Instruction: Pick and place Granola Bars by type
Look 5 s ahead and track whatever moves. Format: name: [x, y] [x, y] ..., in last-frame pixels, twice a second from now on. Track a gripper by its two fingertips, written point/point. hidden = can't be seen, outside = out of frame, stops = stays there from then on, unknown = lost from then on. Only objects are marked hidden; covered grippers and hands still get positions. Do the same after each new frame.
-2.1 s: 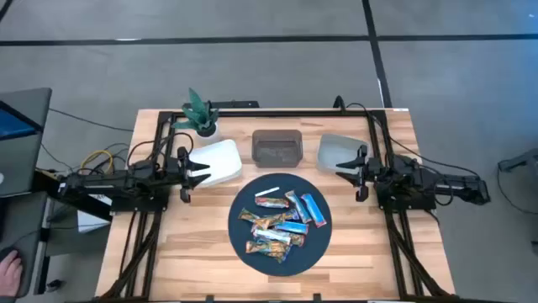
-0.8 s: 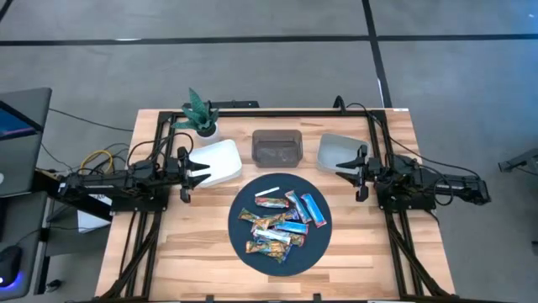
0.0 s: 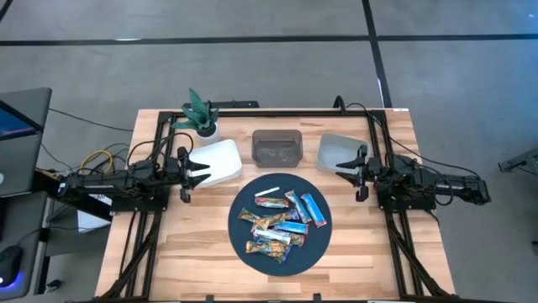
robot's left gripper: [210, 167]/[211, 174] [210, 167]/[211, 174] [210, 167]/[211, 174] [210, 167]/[211, 174] [210, 167]/[211, 174] [210, 167]/[211, 174] [210, 167]/[211, 174] [210, 167]/[211, 174] [210, 167]/[211, 174] [208, 164]/[209, 172] [169, 165]/[170, 175]
robot's right gripper: [336, 172]/[336, 166] [336, 172]/[336, 166] [336, 172]/[336, 166] [336, 172]/[336, 166] [336, 172]/[336, 166] [336, 172]/[336, 166] [336, 172]/[336, 166] [336, 172]/[336, 166] [336, 172]/[336, 166] [342, 165]/[342, 159] [376, 166]/[378, 158]

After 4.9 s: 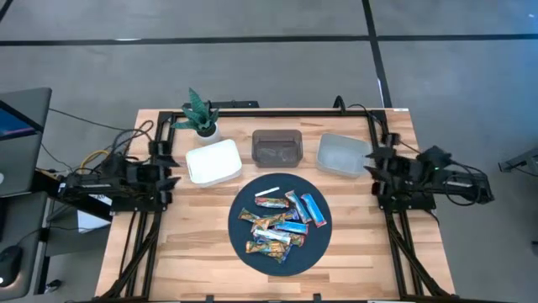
robot's left gripper: [178, 165]/[179, 176] [201, 163]/[201, 173] [236, 199]/[235, 208] stops
robot's right gripper: [365, 166]/[366, 158] [340, 162]/[340, 154] [305, 186]/[305, 179] [309, 191]/[312, 186] [309, 200]/[315, 190] [311, 208]/[317, 197] [310, 210]/[316, 199] [310, 210]/[316, 199] [310, 212]/[316, 201] [308, 214]/[313, 203] [309, 210]/[310, 206]

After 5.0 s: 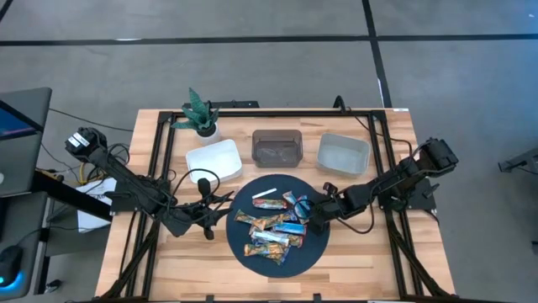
blue wrapped granola bar: [306, 210] [302, 205] [284, 157] [279, 140] [273, 147] stops
robot's left gripper: [233, 200]/[234, 208] [233, 200]/[234, 208] [234, 196]/[235, 204] [234, 195]/[235, 203] [235, 199]/[236, 207] [248, 212]/[246, 220] [257, 214]/[255, 222] [253, 215]/[251, 223] [248, 214]/[246, 222] [243, 209]/[242, 216] [243, 211]/[243, 215]
robot's right gripper: [309, 210]/[310, 206] [303, 204]/[304, 202] [281, 155]/[282, 153] [275, 140]/[276, 137] [279, 152]/[281, 139] [304, 206]/[302, 193] [318, 225]/[316, 212] [313, 224]/[312, 211] [309, 223]/[308, 211] stops

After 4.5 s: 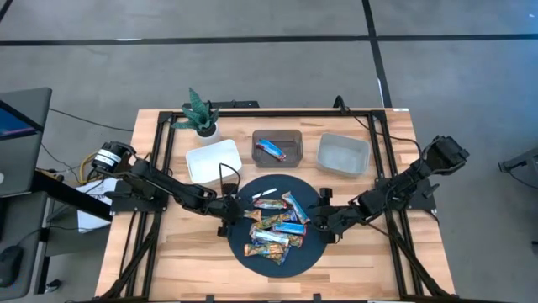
gold and blue granola bar: [246, 214] hidden hidden hidden hidden [206, 158] stops
robot's left gripper: [243, 209]/[242, 216] [243, 211]/[243, 215] [247, 207]/[246, 209] [212, 171]/[213, 173] [201, 155]/[204, 160] [215, 162]/[220, 170] [227, 195]/[230, 205] [230, 199]/[232, 209] stops
robot's right gripper: [307, 221]/[307, 209] [307, 221]/[307, 209] [307, 221]/[307, 209] [307, 221]/[307, 209] [307, 221]/[307, 209] [300, 223]/[300, 210] [295, 207]/[298, 196] [293, 217]/[292, 205] [286, 234]/[282, 221] [278, 232]/[274, 220] [278, 225]/[276, 215]

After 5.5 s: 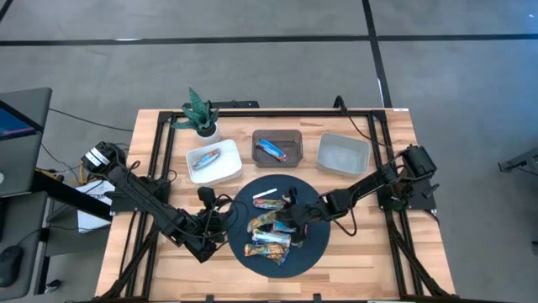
gold wrapped granola bar: [263, 220] [241, 216] stops
red-edged granola bar: [270, 204] [270, 204] [270, 204] [270, 204] [270, 204] [268, 203] [272, 166] [279, 142] [282, 146] stops
robot's left gripper: [231, 199]/[233, 209] [230, 197]/[232, 207] [226, 197]/[229, 207] [226, 197]/[229, 207] [226, 197]/[229, 206] [226, 196]/[229, 206] [226, 196]/[229, 206] [226, 196]/[229, 205] [226, 198]/[229, 209] [231, 211]/[233, 222] [239, 211]/[241, 222]
robot's right gripper: [275, 214]/[275, 214] [255, 210]/[255, 209] [251, 220]/[248, 210] [273, 212]/[272, 198] [274, 208]/[273, 200] [272, 203]/[272, 202] [276, 165]/[276, 164] [281, 144]/[282, 142] [276, 150]/[280, 140] [283, 171]/[285, 159] [300, 191]/[300, 179]

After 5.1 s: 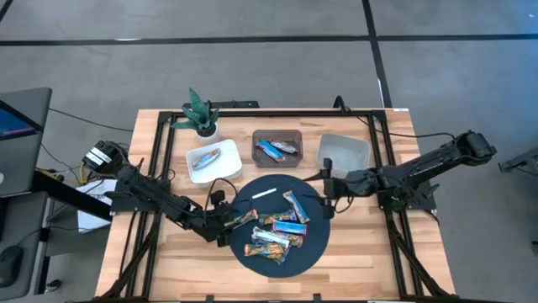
gold wrapped granola bar: [241, 221] [242, 220] [244, 218] hidden hidden hidden [214, 168] stops
purple-edged granola bar: [278, 217] [278, 217] [278, 217] [278, 217] [278, 217] [278, 217] [278, 217] [278, 215] [276, 215] [294, 196] [326, 164]
robot's left gripper: [240, 213]/[242, 223] [240, 215]/[242, 225] [242, 218]/[242, 222] [242, 191]/[243, 195] [209, 160]/[211, 163] [205, 154]/[212, 163] [218, 169]/[224, 179] stops
robot's right gripper: [301, 195]/[301, 182] [302, 198]/[302, 186] [302, 198]/[302, 187] [302, 198]/[302, 187] [304, 199]/[304, 189] [298, 207]/[298, 198] [286, 219]/[284, 209] [282, 220]/[280, 211] [281, 217]/[281, 215] [282, 199]/[282, 197] [330, 163]/[331, 161]

